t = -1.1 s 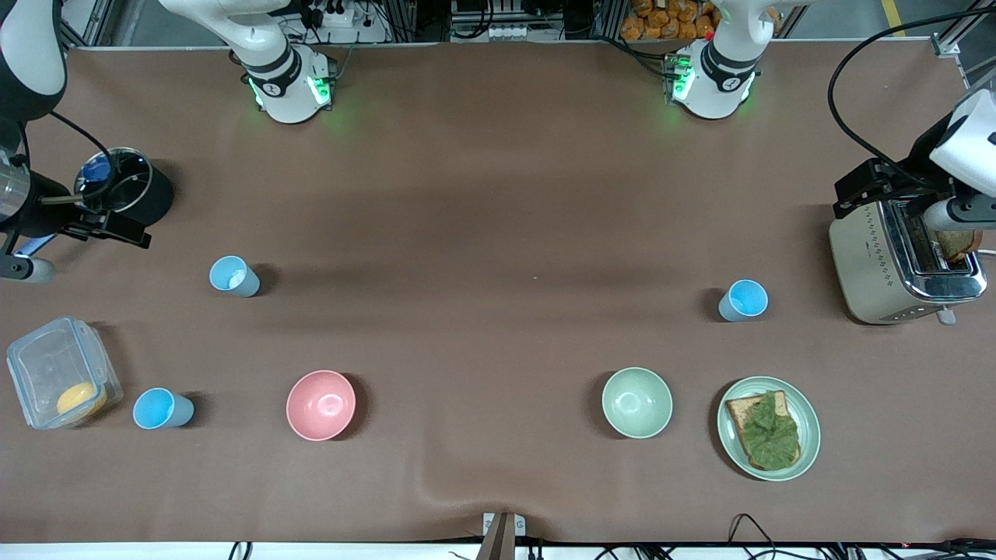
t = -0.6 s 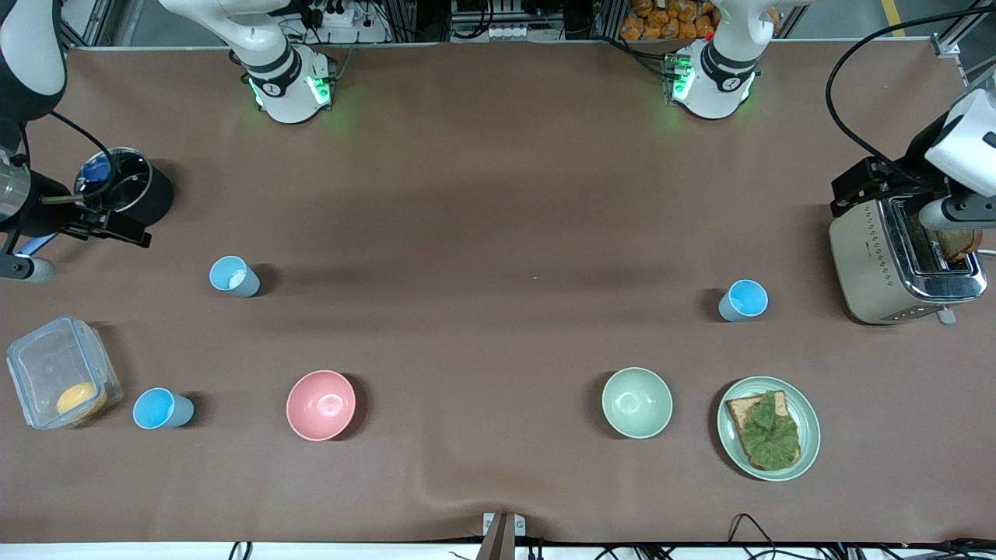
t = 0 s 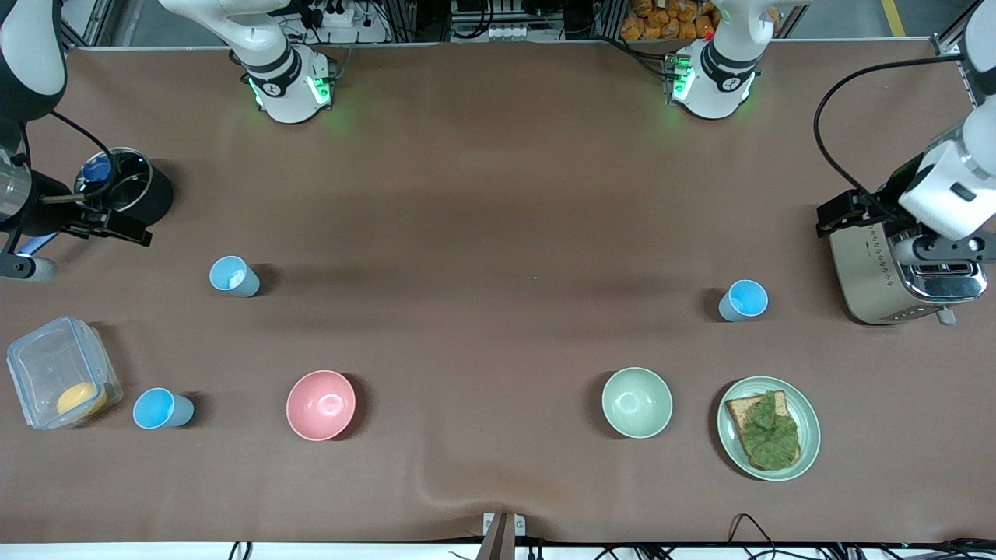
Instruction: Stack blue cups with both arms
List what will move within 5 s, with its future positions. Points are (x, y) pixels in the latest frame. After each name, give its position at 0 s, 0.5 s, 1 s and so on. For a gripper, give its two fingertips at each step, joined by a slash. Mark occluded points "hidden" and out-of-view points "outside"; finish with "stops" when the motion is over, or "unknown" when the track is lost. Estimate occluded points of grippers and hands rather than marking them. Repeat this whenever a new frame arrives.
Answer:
light blue cup: (233, 277) (233, 277) (233, 277) (233, 277) (233, 277) (234, 277) (237, 277) (239, 277) (245, 272) (276, 271) (376, 262)
bright blue cup: (742, 300) (742, 300) (742, 300) (742, 300) (742, 300) (742, 300) (740, 301) (721, 305) (711, 305) (674, 300) (643, 293)
robot's left gripper: (821, 234)/(883, 232) (800, 255)/(858, 253) (780, 273)/(833, 272) (767, 284)/(816, 282) (757, 296)/(802, 294) (749, 307)/(791, 304) (745, 307)/(769, 306) (735, 309)/(736, 309) (726, 309)/(727, 309) (688, 303)/(690, 302) (654, 294)/(656, 293)
robot's right gripper: (93, 234)/(149, 241) (93, 233)/(149, 240) (93, 233)/(149, 240) (105, 233)/(160, 237) (154, 256)/(203, 259) (201, 272)/(244, 275) (226, 268)/(266, 270) (247, 266)/(265, 268) (254, 268)/(255, 268) (283, 269)/(284, 269) (387, 261)/(388, 262)

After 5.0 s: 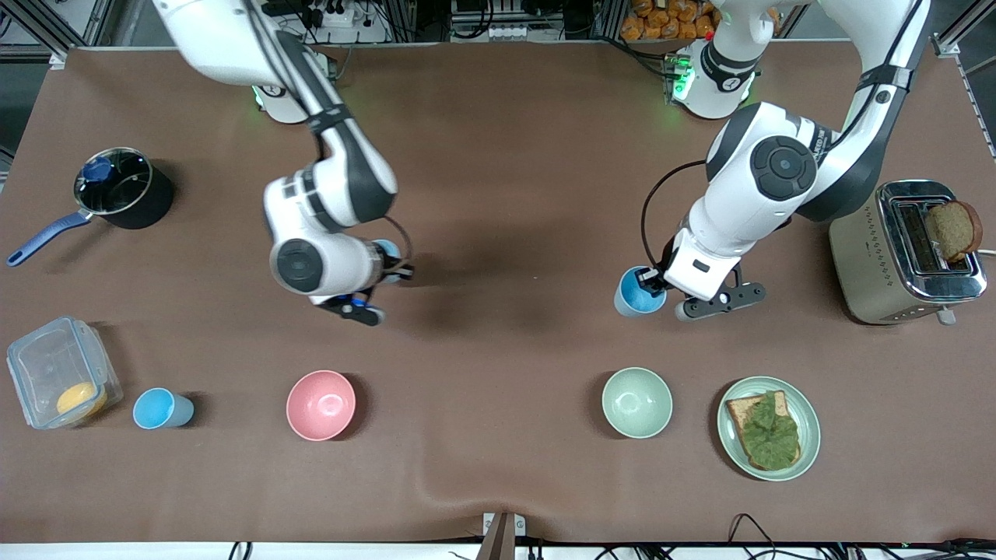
light blue cup: (386, 261) (431, 262) (449, 264) stops
bright blue cup: (640, 292) (636, 292) (630, 291) (569, 272) (503, 257) (462, 256) (446, 256) stops
robot's left gripper: (653, 294)/(655, 293) (650, 294)/(651, 294) (646, 294)/(648, 294) (603, 279)/(604, 279) (486, 252)/(488, 251) (454, 249)/(456, 249) (450, 259)/(466, 254) (561, 287)/(615, 273) (733, 259)/(799, 259) (821, 203)/(889, 208) (822, 190)/(890, 196)
robot's right gripper: (397, 261)/(398, 261) (458, 264)/(459, 265) (448, 266)/(469, 276) (341, 269)/(384, 285) (228, 285)/(275, 292) (143, 268)/(193, 271) (84, 230)/(143, 233) (74, 211)/(136, 213) stops

